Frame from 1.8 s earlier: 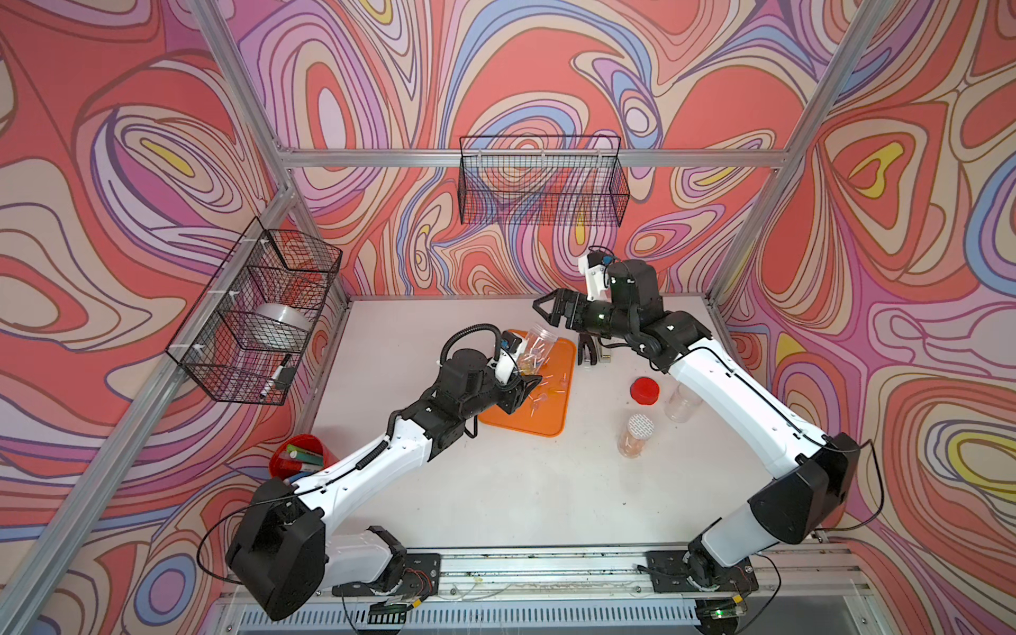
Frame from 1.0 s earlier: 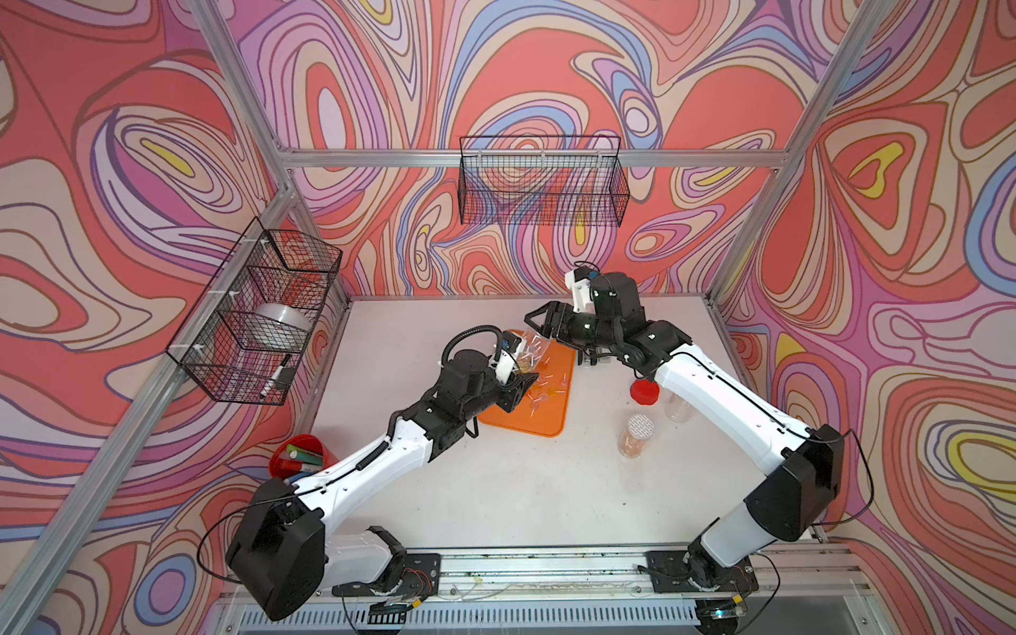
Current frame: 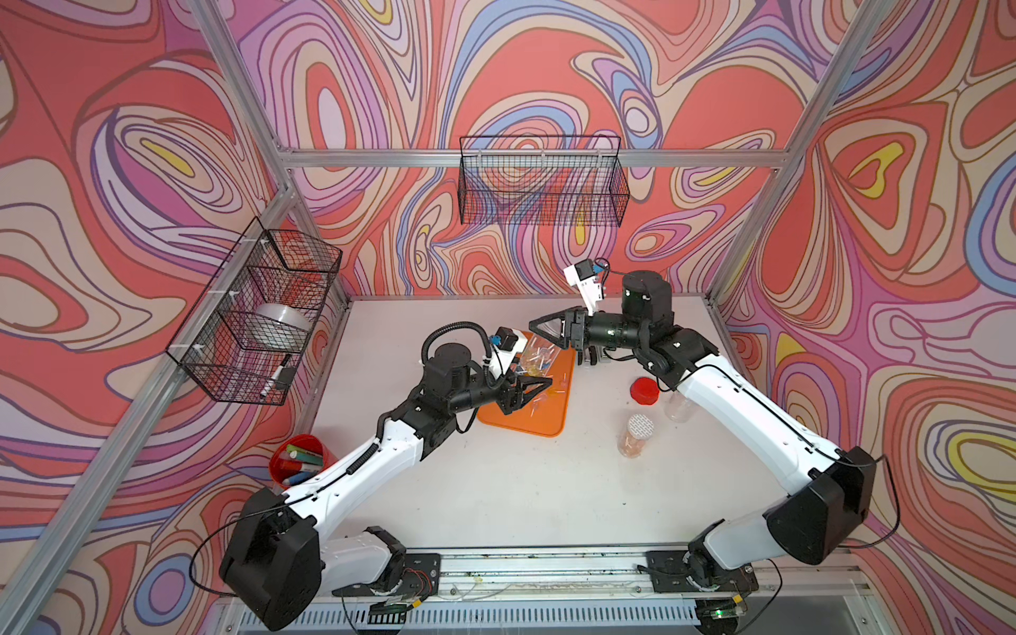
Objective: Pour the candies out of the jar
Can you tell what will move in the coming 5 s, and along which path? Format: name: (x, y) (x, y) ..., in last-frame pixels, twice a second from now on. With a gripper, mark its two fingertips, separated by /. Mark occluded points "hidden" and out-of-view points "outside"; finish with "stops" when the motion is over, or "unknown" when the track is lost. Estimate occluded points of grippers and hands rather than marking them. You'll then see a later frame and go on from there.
robot's right gripper: (529, 327)/(538, 323) (528, 328)/(539, 322) (543, 292)/(570, 300) (529, 307)/(556, 317) (531, 312)/(549, 319) (530, 314)/(546, 320) (526, 319)/(541, 319) (540, 326)/(547, 322) stops

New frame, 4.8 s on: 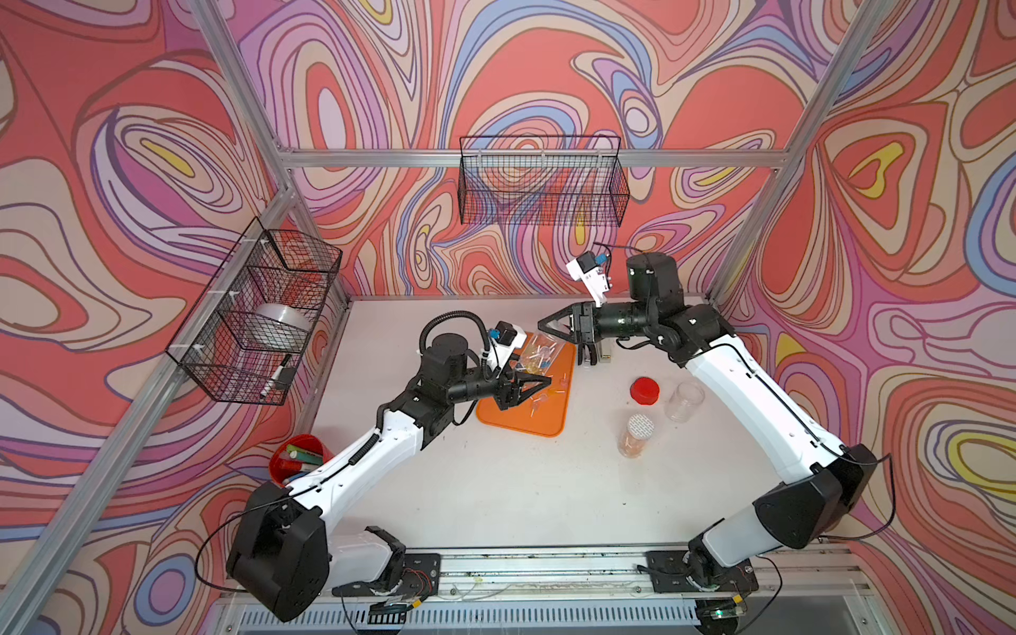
translucent round lid: (552, 335) (552, 333) (549, 329) (548, 326) (553, 330) (552, 330) (552, 331) (552, 333) (554, 332) (559, 324) (564, 315)
robot's right gripper: (540, 325)/(551, 322) (541, 325)/(551, 322) (542, 319)/(561, 314) (543, 304)/(570, 311) (544, 307)/(570, 320) (539, 307)/(560, 317) (540, 313)/(557, 320) (533, 319)/(544, 314) (537, 321)/(545, 315) (539, 313)/(545, 316) (550, 301)/(557, 302)

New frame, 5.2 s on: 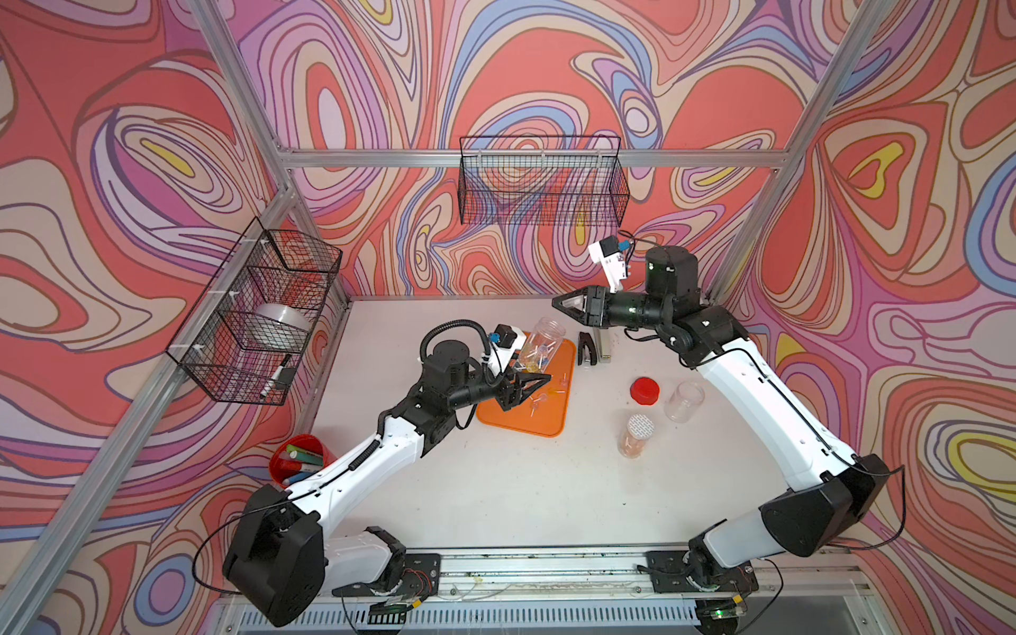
clear jar of multicolored candies: (540, 348) (518, 356) (510, 349) (511, 351) (512, 351) (514, 351) (518, 350) (519, 347) (524, 351) (528, 361) (527, 369)
translucent round lid: (567, 311) (587, 335) (600, 379) (602, 394) stops
robot's left gripper: (534, 360)/(546, 375) (509, 370)/(525, 380) (502, 364)/(519, 373) (503, 367)/(519, 376) (502, 367)/(519, 375) (502, 362)/(518, 373) (504, 353)/(516, 366) (498, 351)/(505, 367) (494, 350)/(496, 367) (496, 339)/(492, 356) (494, 336)/(487, 352)
robot's right gripper: (554, 302)/(561, 302) (577, 329)/(588, 330) (591, 379)/(603, 380) (595, 399)/(611, 401) (585, 389)/(622, 393) (595, 340)/(634, 347) stops

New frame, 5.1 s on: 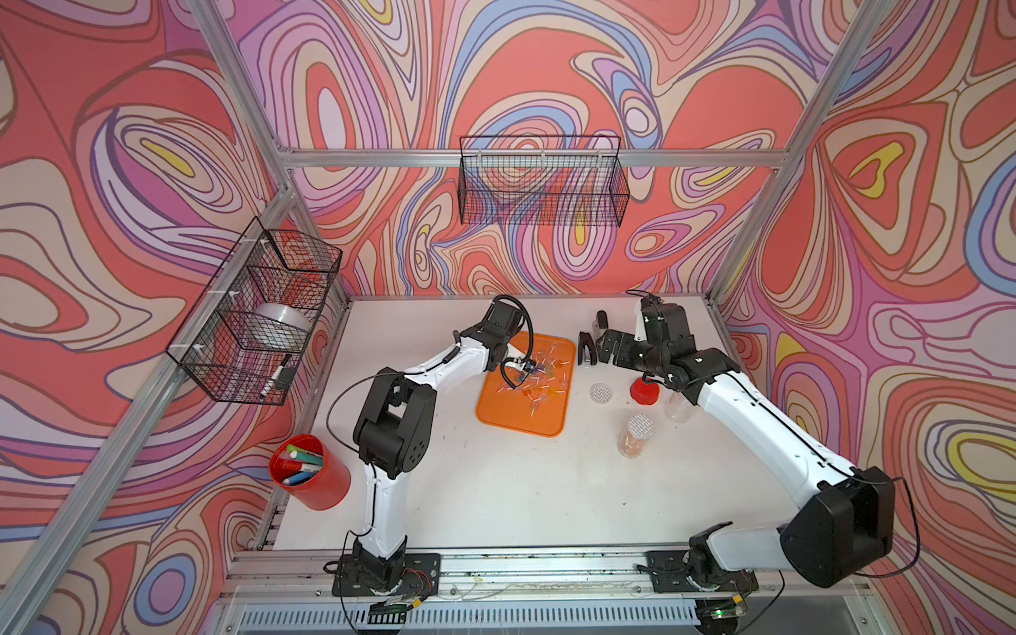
clear jar of multicolored candies: (527, 370) (529, 370) (532, 367) (522, 322) (522, 329) (534, 355) (545, 361) (589, 364) (619, 394) (625, 406) (625, 408)
robot's left gripper: (494, 336)/(486, 352) (493, 333)/(483, 348) (496, 330)/(487, 346) (494, 314)/(501, 331) (509, 340)/(524, 352) (531, 356)/(544, 370) (525, 351)/(550, 378) (499, 348)/(534, 367) stops
robot's right gripper: (598, 343)/(635, 351) (595, 343)/(631, 352) (592, 343)/(628, 351) (583, 334)/(615, 340) (567, 326)/(583, 327) (538, 330)/(553, 328) (543, 330)/(555, 329) (588, 342)/(610, 342) (617, 379)/(640, 379) (620, 384)/(642, 386) (620, 389)/(642, 392)

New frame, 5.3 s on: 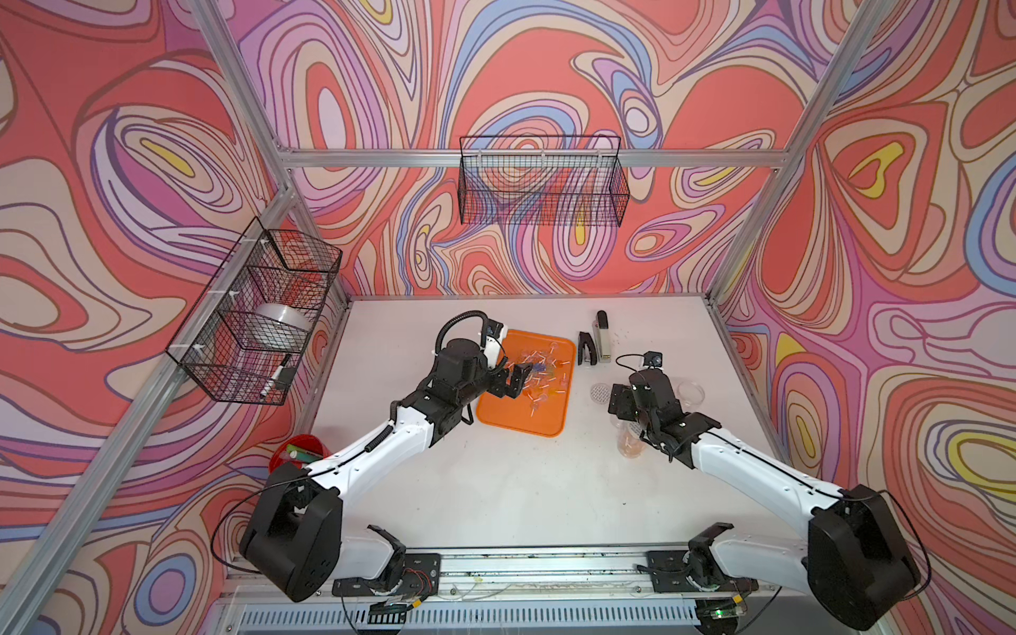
lidded clear jar of orange candies: (635, 437) (635, 437) (635, 437) (629, 432) (599, 396) (545, 366) (534, 365) (532, 363) (535, 360) stops
robot's left gripper: (492, 349)/(528, 365) (491, 349)/(527, 364) (491, 349)/(527, 364) (491, 349)/(527, 364) (495, 348)/(527, 365) (507, 351)/(531, 378) (514, 360)/(533, 385) (518, 362)/(533, 381) stops
robot's right gripper: (614, 390)/(648, 395) (610, 398)/(652, 403) (619, 421)/(656, 426) (625, 430)/(649, 433) (597, 390)/(619, 392) (548, 355)/(563, 352) (539, 354)/(549, 351) (535, 354)/(545, 352) (536, 349)/(545, 347) (532, 347)/(548, 344) (543, 323)/(571, 329)

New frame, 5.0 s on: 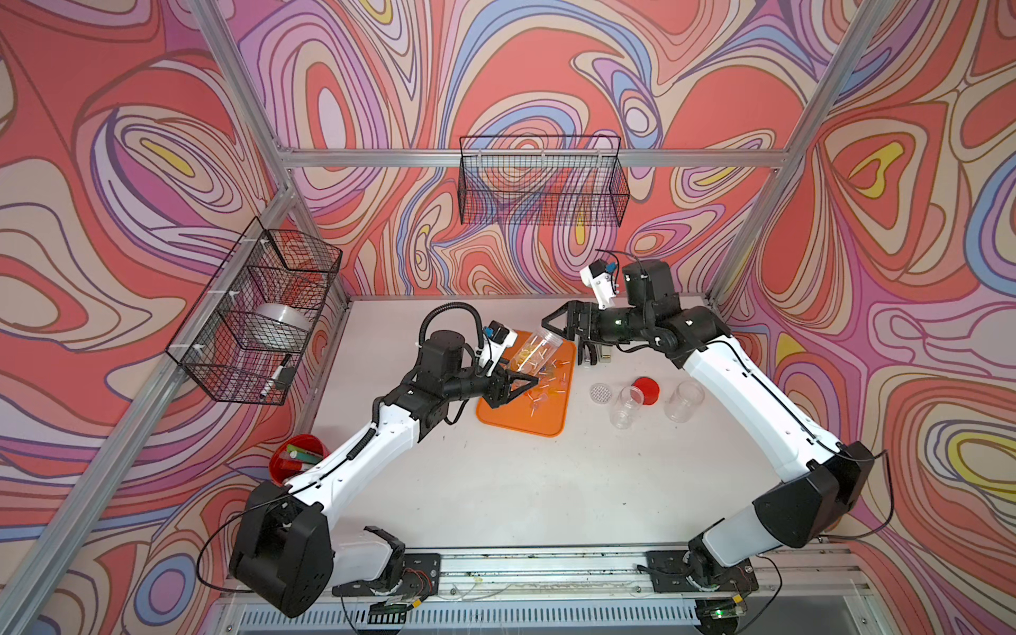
robot's right gripper: (543, 323)/(571, 329) (539, 328)/(565, 339) (540, 323)/(558, 332) (535, 323)/(550, 325) (541, 323)/(551, 320) (538, 307)/(563, 316) (538, 316)/(553, 323) (528, 319)/(538, 317) (528, 322)/(543, 319) (532, 313)/(556, 319) (537, 318)/(554, 323)

